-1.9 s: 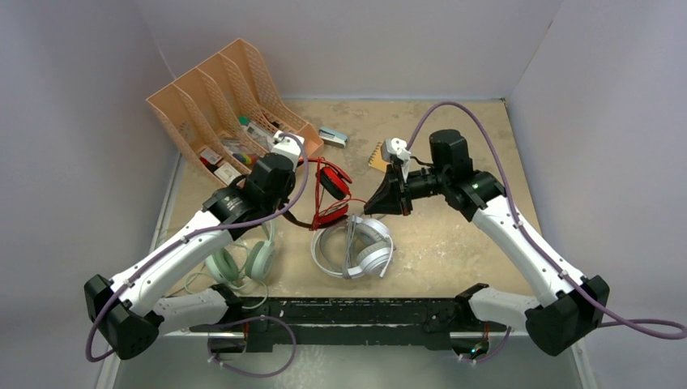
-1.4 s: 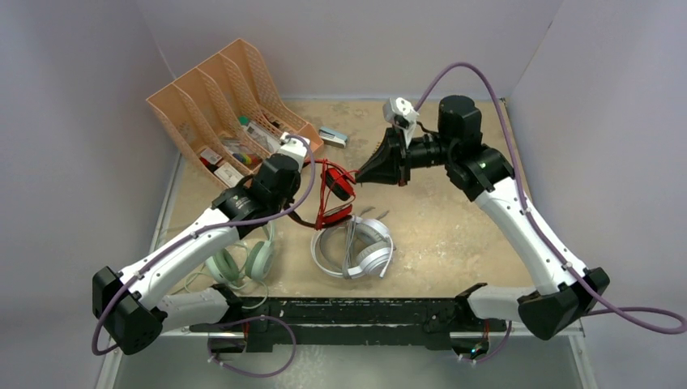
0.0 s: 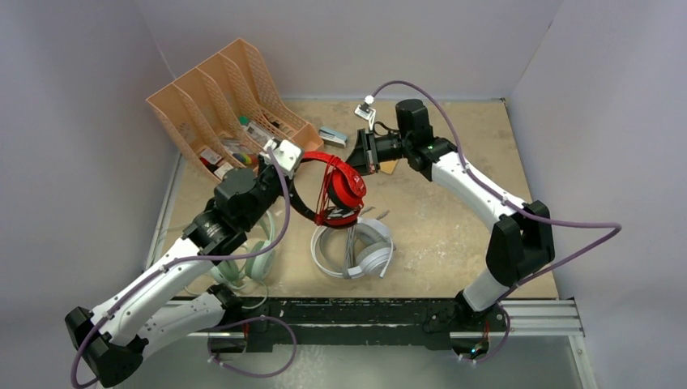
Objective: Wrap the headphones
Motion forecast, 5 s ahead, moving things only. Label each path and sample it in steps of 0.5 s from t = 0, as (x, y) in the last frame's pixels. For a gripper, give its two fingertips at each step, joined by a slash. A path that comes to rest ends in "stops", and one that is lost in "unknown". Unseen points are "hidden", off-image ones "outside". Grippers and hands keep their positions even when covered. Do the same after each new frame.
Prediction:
red headphones: (328, 190) (337, 181) (344, 182) (344, 182) (345, 182) (345, 183) (345, 185) (345, 187) (337, 193) (333, 196) (331, 196)
robot's left gripper: (298, 158)/(300, 160) (313, 141)/(316, 144) (321, 144)/(323, 147) (318, 138)/(320, 140) (322, 138)/(325, 141) (326, 136)/(328, 139) (330, 135)/(332, 138) (325, 140)/(328, 143) (309, 156)/(312, 158) (304, 165)/(307, 167) (301, 167)/(303, 168)
robot's right gripper: (337, 176)/(337, 176) (333, 165)/(333, 165) (334, 168)/(334, 168) (338, 177)/(338, 177) (344, 188)/(344, 188) (347, 187)/(347, 186) (353, 182)/(353, 181) (377, 167)/(382, 165) (394, 157)/(417, 154) (358, 136)/(374, 123) (324, 154)/(344, 140)

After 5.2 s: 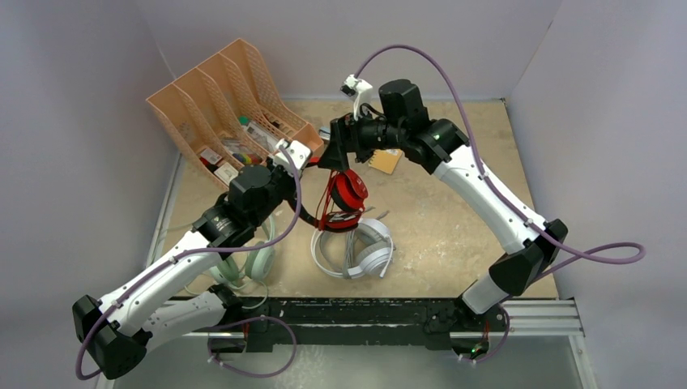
red headphones: (330, 196) (328, 196) (337, 193) (359, 181) (399, 173) (423, 188) (430, 193) stops
robot's left gripper: (299, 166)/(302, 168) (298, 168)/(301, 170) (299, 171)/(302, 172) (303, 155)/(323, 165) (291, 152)/(316, 158) (293, 177)/(314, 182) (279, 188)/(301, 188) (262, 190)/(286, 187) (234, 173)/(259, 166) (232, 183)/(255, 176) (228, 192)/(249, 186)
robot's right gripper: (319, 163)/(339, 149) (323, 170)/(332, 164) (325, 174)/(331, 169) (357, 162)/(362, 162) (430, 154)/(433, 159) (441, 176)/(444, 181) (442, 177)/(453, 190) (464, 166)/(484, 182) (364, 159)/(390, 158) (271, 210)/(297, 198) (263, 222)/(286, 213)

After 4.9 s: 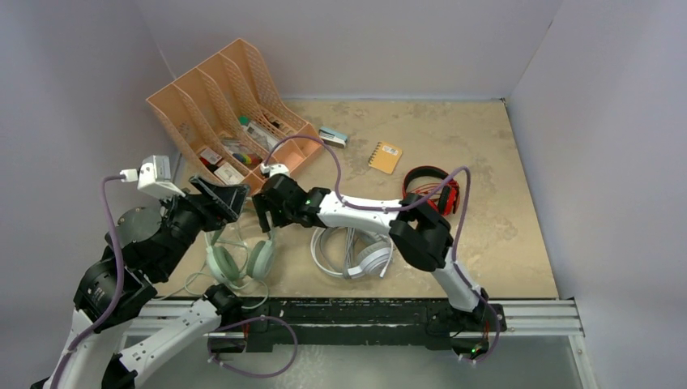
mint green headphones: (240, 247) (243, 245) (261, 204) (296, 177) (311, 172) (317, 180) (317, 189) (302, 186) (284, 158) (296, 109) (313, 68)
robot's left gripper: (228, 190)/(249, 184) (228, 195)/(250, 189) (207, 186)/(231, 179) (257, 168)/(284, 167) (258, 159)/(285, 161) (264, 153)/(291, 160) (270, 158)/(283, 163) (259, 170)/(261, 171) (241, 162)/(243, 161) (253, 117)/(255, 116) (268, 86)/(269, 84)
robot's right gripper: (263, 222)/(288, 212) (267, 223)/(273, 220) (280, 167)/(282, 166) (314, 137)/(315, 136) (314, 150)/(315, 149) (313, 159)/(314, 157) (308, 169)/(309, 167) (301, 174)/(310, 159) (343, 162)/(364, 140) (348, 167)/(367, 150) (318, 163)/(331, 145)

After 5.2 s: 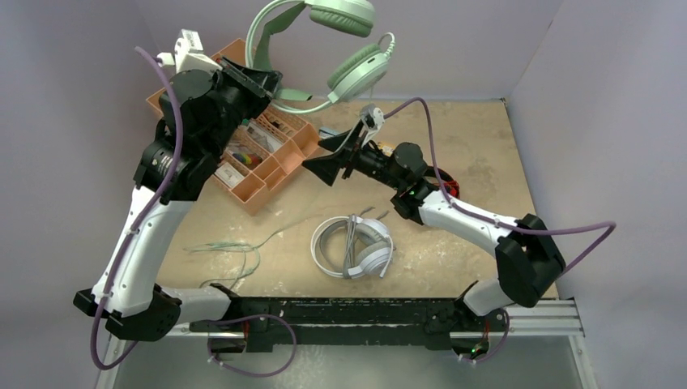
mint green headphones: (319, 54) (317, 49) (303, 35) (276, 22) (247, 35) (249, 102) (268, 158) (269, 182) (280, 187) (291, 176) (278, 152)
robot's left gripper: (277, 74)/(278, 72) (278, 70)/(279, 69) (272, 57)/(273, 55) (242, 39)/(243, 37) (209, 64)/(211, 62) (202, 123)/(204, 122) (223, 157)/(226, 157) (223, 175)/(226, 175) (239, 182)/(241, 182) (255, 169)/(257, 168) (236, 158)/(237, 157)
robot's right gripper: (305, 160)/(319, 141) (311, 147)/(331, 131) (305, 144)/(308, 143) (273, 175)/(273, 175) (270, 222)/(270, 222) (283, 211)/(283, 211) (291, 158)/(291, 157) (292, 104)/(292, 104) (303, 99)/(303, 99) (297, 116)/(300, 111) (293, 127)/(300, 119)

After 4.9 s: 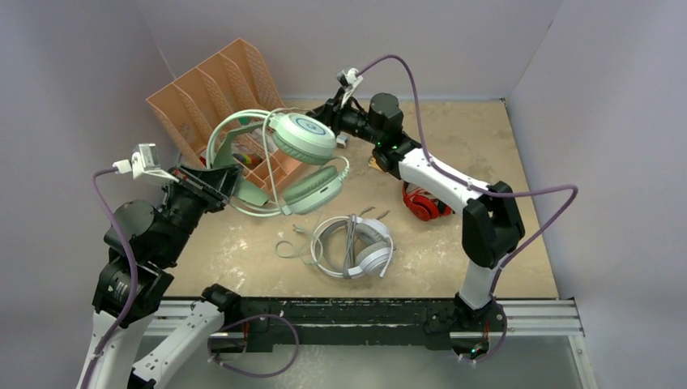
mint green headphones: (277, 162) (280, 110) (269, 65) (264, 52) (247, 85) (258, 136) (272, 161) (283, 177) (299, 163) (306, 125) (292, 85)
robot's left gripper: (240, 164)/(241, 163) (241, 123)/(242, 121) (228, 81)/(230, 80) (219, 64)/(222, 62) (190, 91)/(193, 89) (204, 134)/(206, 134) (226, 157)/(229, 157) (242, 162)/(245, 163) (263, 164)/(265, 165) (266, 121)/(267, 120) (253, 103)/(254, 101)
robot's right gripper: (297, 123)/(305, 115) (284, 154)/(290, 148) (269, 175)/(270, 173) (264, 210)/(264, 210) (278, 217)/(278, 217) (287, 153)/(287, 153) (311, 119)/(313, 117) (319, 107)/(322, 102) (318, 115)/(321, 109) (304, 141)/(313, 128) (314, 133)/(326, 125)

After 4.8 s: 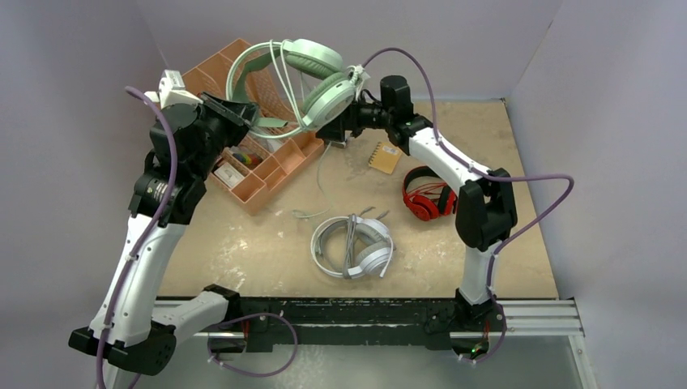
mint green headphones: (294, 89) (287, 77) (283, 73) (281, 69) (284, 67) (272, 30) (221, 26) (218, 70) (234, 124) (263, 142) (286, 149)
robot's left gripper: (255, 105)/(256, 104) (251, 98)/(252, 97) (246, 93)/(247, 91) (245, 91)/(246, 89) (247, 90)/(248, 88) (239, 57)/(241, 55) (178, 32)/(179, 30) (176, 73)/(177, 71) (185, 127)/(187, 126) (236, 147)/(238, 147) (255, 145)/(257, 146)
robot's right gripper: (316, 135)/(329, 127) (304, 129)/(316, 120) (296, 157)/(306, 145) (278, 159)/(286, 141) (266, 159)/(272, 148) (285, 180)/(285, 180) (297, 191)/(297, 191) (268, 215)/(268, 214) (269, 161)/(269, 160) (296, 100)/(297, 99) (323, 79)/(324, 78)

